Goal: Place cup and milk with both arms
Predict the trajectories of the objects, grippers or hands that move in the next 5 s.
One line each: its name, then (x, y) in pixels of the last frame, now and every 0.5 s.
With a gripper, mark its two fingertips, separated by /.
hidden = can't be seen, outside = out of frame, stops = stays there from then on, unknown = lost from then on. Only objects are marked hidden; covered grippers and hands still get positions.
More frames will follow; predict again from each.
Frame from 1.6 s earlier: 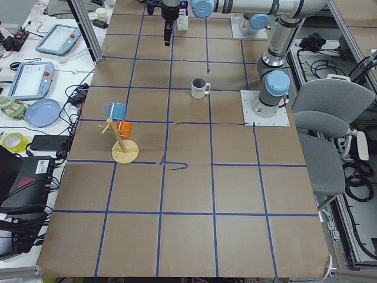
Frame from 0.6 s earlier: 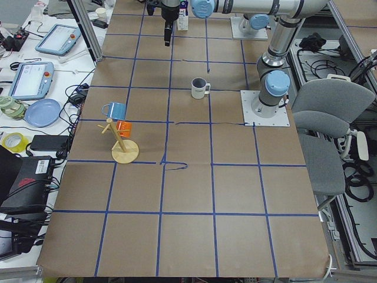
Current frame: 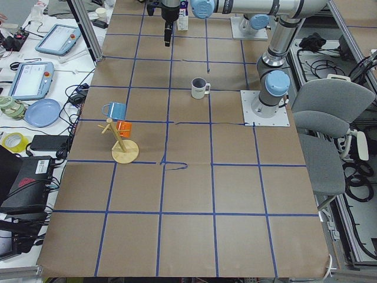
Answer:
white mug: (200, 88) (200, 88) (200, 88) (200, 88) (200, 88) (200, 88) (200, 88) (200, 88) (197, 86) (192, 82) (177, 67)
robot's left gripper: (168, 46)/(170, 34) (168, 47)/(170, 35) (169, 48)/(171, 35) (170, 49)/(172, 36) (181, 64)/(183, 52) (190, 84)/(190, 73) (196, 90)/(196, 78) (200, 93)/(199, 81) (199, 94)/(199, 86) (196, 88)/(196, 87) (179, 72)/(179, 72)

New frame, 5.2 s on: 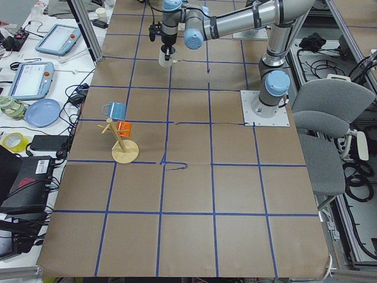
white mug: (167, 57) (158, 54) (151, 52) (151, 54) stops
blue and white milk carton: (183, 16) (183, 16) (183, 16) (183, 16) (183, 16) (183, 16) (177, 18) (169, 20) (160, 23) (155, 27) (153, 32)
robot's left gripper: (167, 60)/(167, 59) (153, 54)/(153, 53) (153, 56)/(153, 56) (153, 57)/(153, 57) (148, 51)/(149, 42) (150, 44)/(153, 32) (156, 39)/(159, 28) stops
robot's right gripper: outside outside outside outside (182, 0)/outside (184, 8)/(183, 1) (184, 7)/(183, 3) (180, 4)/(180, 1) (162, 5)/(162, 2) (157, 24)/(157, 21) (155, 31)/(155, 28)

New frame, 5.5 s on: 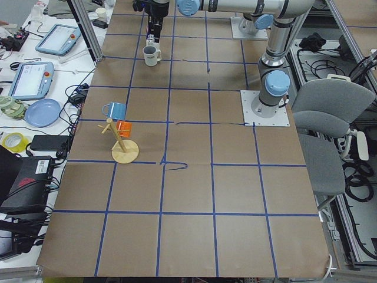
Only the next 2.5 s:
robot's right gripper: (154, 33)/(155, 30) (154, 25)/(156, 18) outside outside outside outside

